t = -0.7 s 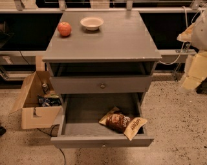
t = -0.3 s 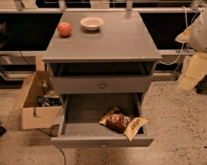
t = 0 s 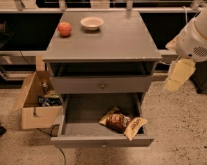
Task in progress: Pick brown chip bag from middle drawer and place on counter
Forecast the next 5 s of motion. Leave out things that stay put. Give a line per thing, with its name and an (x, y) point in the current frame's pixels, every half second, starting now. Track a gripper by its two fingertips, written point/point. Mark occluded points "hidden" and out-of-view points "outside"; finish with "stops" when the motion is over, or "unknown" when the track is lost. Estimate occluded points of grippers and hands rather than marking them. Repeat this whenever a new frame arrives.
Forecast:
brown chip bag: (123, 123) (123, 123) (123, 123) (123, 123) (123, 123) (123, 123) (123, 123) (122, 123) (121, 122) (119, 120) (115, 113)
robot gripper with yellow fingers: (166, 93)/(165, 86) (145, 97)/(144, 91) (134, 104)/(133, 98) (128, 112)/(128, 106) (122, 119)/(122, 113) (117, 124)/(117, 118) (113, 127)/(114, 121) (114, 124)/(114, 120) (115, 122)/(115, 119) (115, 117)/(115, 115) (116, 109)/(116, 107)

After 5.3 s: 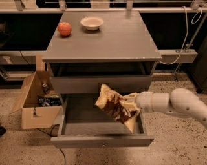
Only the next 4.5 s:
brown chip bag: (118, 107) (123, 104) (123, 97) (123, 71) (124, 43) (125, 31) (124, 30) (124, 32) (124, 35) (124, 35)
robot gripper with yellow fingers: (119, 102)/(120, 99) (124, 101)/(125, 98) (124, 95)/(125, 92) (125, 68)/(125, 65) (126, 39)/(126, 35) (124, 25)/(125, 22) (123, 24)/(123, 21) (122, 26)/(123, 24) (122, 29)/(123, 27) (121, 29)/(123, 26)

